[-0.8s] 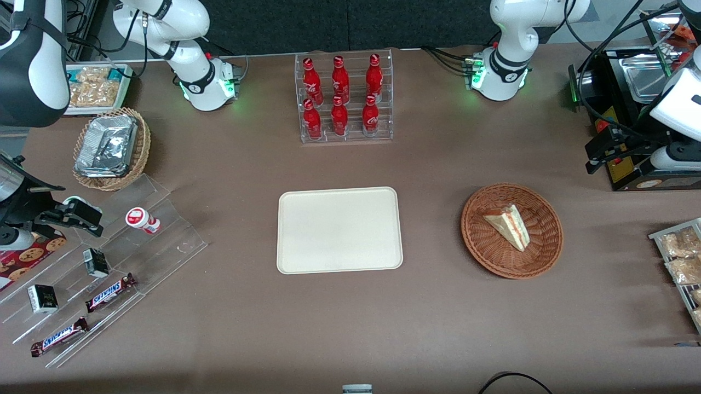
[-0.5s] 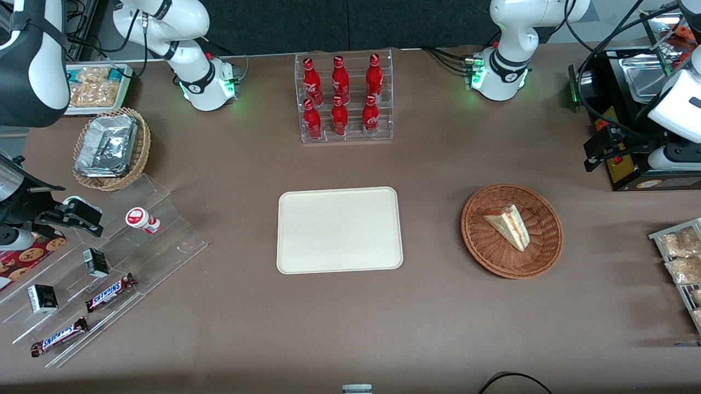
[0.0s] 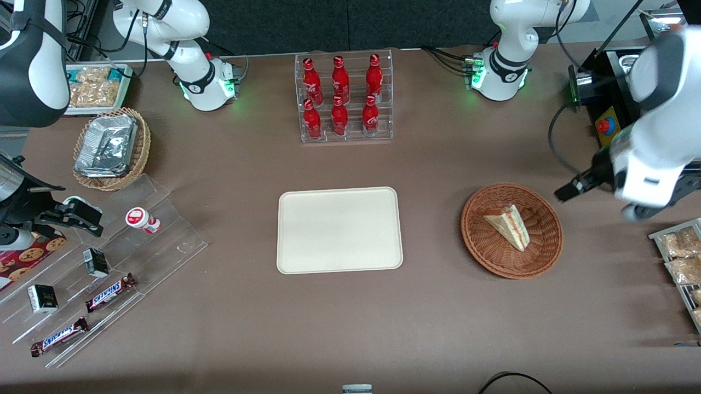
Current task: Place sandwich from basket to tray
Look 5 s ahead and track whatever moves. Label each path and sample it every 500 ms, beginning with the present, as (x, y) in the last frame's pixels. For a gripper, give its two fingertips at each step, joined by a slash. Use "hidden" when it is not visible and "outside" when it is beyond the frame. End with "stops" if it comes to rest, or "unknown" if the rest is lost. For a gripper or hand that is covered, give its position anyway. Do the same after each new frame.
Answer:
triangular sandwich: (508, 227) (508, 227) (508, 227) (508, 228) (503, 226) (479, 217) (417, 216) (355, 216) (342, 223) stops
gripper: (559, 196)/(591, 177) (526, 228)/(546, 205) (505, 228)/(523, 207) (499, 230)/(515, 211) (503, 228)/(510, 221) (472, 204)/(479, 200) (394, 189)/(400, 188) (354, 198)/(360, 197) (341, 208)/(346, 208) (343, 220)/(347, 220) (332, 226)/(354, 223)

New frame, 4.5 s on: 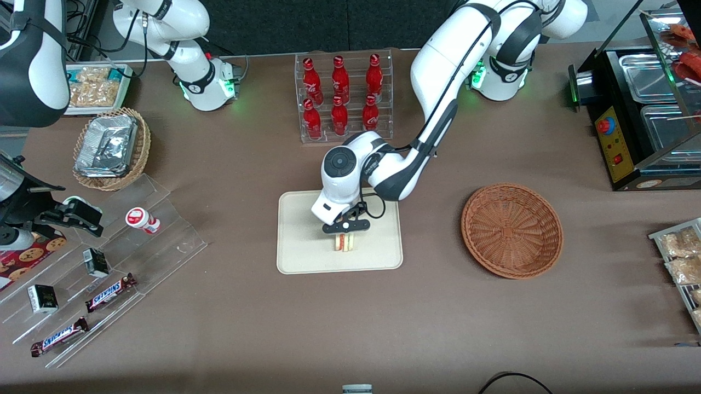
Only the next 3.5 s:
gripper: (343, 220)/(347, 220) (332, 226)/(354, 223) (368, 226)/(402, 219) (464, 206)/(499, 202) (538, 161)/(577, 161) (571, 141)/(618, 141) (578, 154)/(626, 154) (580, 156)/(628, 156)

